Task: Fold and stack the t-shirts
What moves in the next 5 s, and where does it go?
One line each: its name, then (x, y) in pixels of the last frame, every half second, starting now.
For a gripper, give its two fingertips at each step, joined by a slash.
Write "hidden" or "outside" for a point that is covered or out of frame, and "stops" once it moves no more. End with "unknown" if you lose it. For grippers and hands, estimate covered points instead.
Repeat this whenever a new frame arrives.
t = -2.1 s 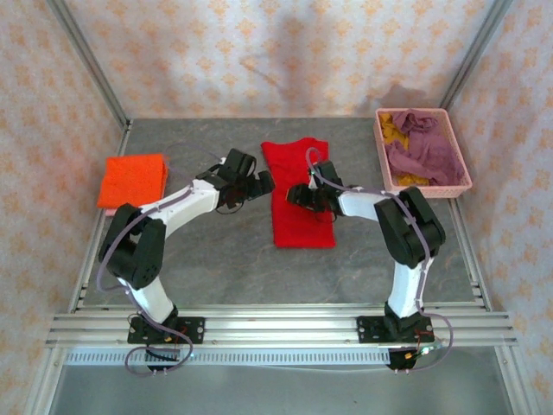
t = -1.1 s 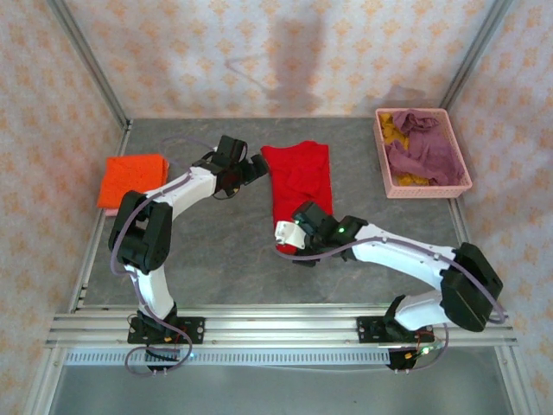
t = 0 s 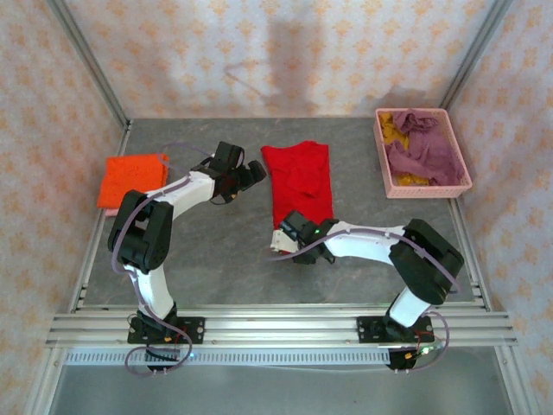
red t-shirt: (301, 195) (300, 197) (301, 208) (303, 217) (303, 217) (301, 208) (300, 200) (299, 196) (299, 191) (300, 187) (298, 181)
robot's left gripper: (238, 189)/(260, 174) (238, 190)/(260, 175) (242, 189)/(262, 173) (257, 184)/(263, 179) (265, 181)/(266, 181) stops
robot's right gripper: (302, 253)/(304, 240) (305, 241)/(305, 241) (306, 253)/(306, 253) (308, 263)/(308, 263) (309, 261)/(309, 261) (303, 236)/(303, 236) (304, 199)/(304, 199) (298, 177)/(298, 177) (293, 167)/(293, 167) (296, 159)/(296, 159) (289, 167)/(291, 156)

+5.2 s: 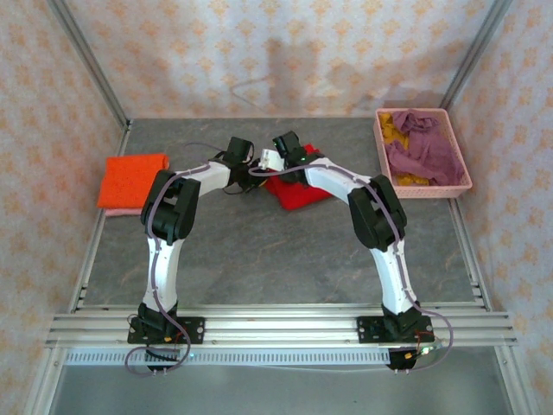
red t-shirt: (297, 179) (294, 186) (290, 193) (287, 200) (288, 205) stops
robot's left gripper: (266, 178)/(266, 178) (259, 184)/(264, 179) (241, 183)/(256, 171) (244, 190)/(261, 177) (258, 197)/(274, 188) (249, 196)/(268, 188) (251, 194)/(269, 187) (270, 190)/(273, 188) (266, 189)/(275, 184) (251, 191)/(273, 181) (256, 196)/(271, 188)
robot's right gripper: (288, 171)/(292, 153) (305, 153)/(324, 138) (307, 179)/(320, 177) (295, 217)/(309, 218) (310, 194)/(330, 202) (306, 191)/(324, 199) (301, 189)/(316, 194) stops

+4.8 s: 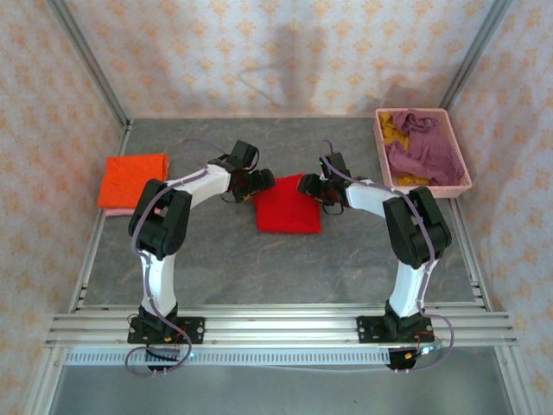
red t-shirt: (288, 205) (285, 204) (283, 202) (280, 203) (280, 203) (280, 203) (279, 203) (277, 202) (267, 200) (248, 200) (241, 201)
robot's left gripper: (250, 194)/(271, 185) (265, 193)/(273, 189) (263, 190)/(271, 185) (242, 192)/(266, 182) (252, 186)/(262, 183) (260, 180)/(267, 178) (256, 188)/(262, 186) (255, 188)/(263, 186) (234, 167)/(261, 158) (180, 190)/(208, 176) (192, 207)/(215, 195)
robot's right gripper: (302, 187)/(314, 193) (302, 194)/(307, 197) (301, 195)/(302, 195) (300, 195)/(300, 195) (300, 195)/(300, 195) (301, 184)/(315, 192) (294, 180)/(302, 184) (304, 184)/(317, 191) (288, 198)/(298, 202) (260, 199)/(267, 203) (255, 192)/(272, 197)

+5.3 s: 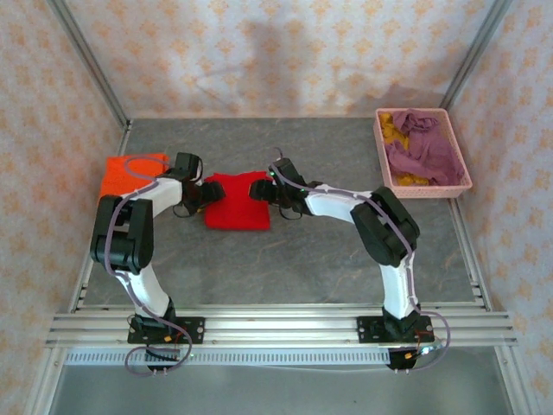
red t-shirt: (238, 201) (236, 201) (237, 199) (239, 196) (231, 196) (222, 196) (205, 195) (191, 196) (185, 197) (178, 192) (168, 180)
robot's left gripper: (203, 205)/(221, 196) (205, 206)/(221, 196) (207, 206)/(215, 200) (224, 192)/(224, 192) (217, 188)/(217, 188) (204, 184)/(204, 184) (192, 182)/(193, 182) (172, 178)/(173, 178) (164, 174)/(165, 174) (159, 175)/(159, 175) (151, 156)/(152, 156)
robot's right gripper: (254, 192)/(271, 196) (249, 193)/(264, 196) (247, 194)/(262, 197) (247, 194)/(261, 197) (253, 191)/(277, 194) (236, 195)/(259, 190) (226, 198)/(247, 188) (218, 201)/(237, 187) stops

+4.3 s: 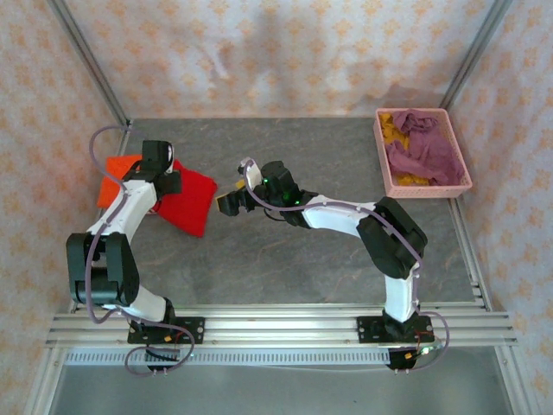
red t-shirt: (182, 197) (172, 185) (162, 175) (157, 173) (148, 171) (146, 176) (144, 177) (140, 169) (139, 172) (138, 176) (135, 178)
robot's left gripper: (166, 181)/(166, 181) (149, 157)/(150, 157) (151, 150)/(151, 150) (142, 146)/(143, 146) (126, 147)/(127, 147) (124, 160)/(125, 160) (115, 162)/(116, 162) (112, 145)/(113, 145) (112, 157)/(113, 157) (105, 164)/(106, 164) (94, 172)/(121, 170)

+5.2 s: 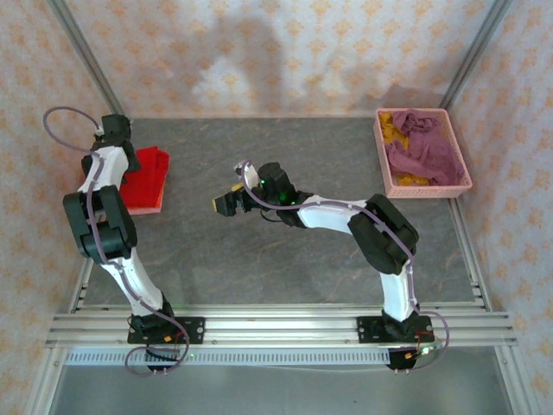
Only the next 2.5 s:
robot's left gripper: (92, 172)/(123, 166) (108, 177)/(133, 164) (113, 185)/(138, 169) (161, 170)/(193, 163) (169, 195)/(201, 195) (169, 196)/(199, 195)
robot's right gripper: (214, 202)/(232, 191) (216, 204)/(234, 193) (222, 200)/(241, 189) (282, 171)/(307, 166) (363, 178)/(394, 184) (378, 196)/(407, 203)

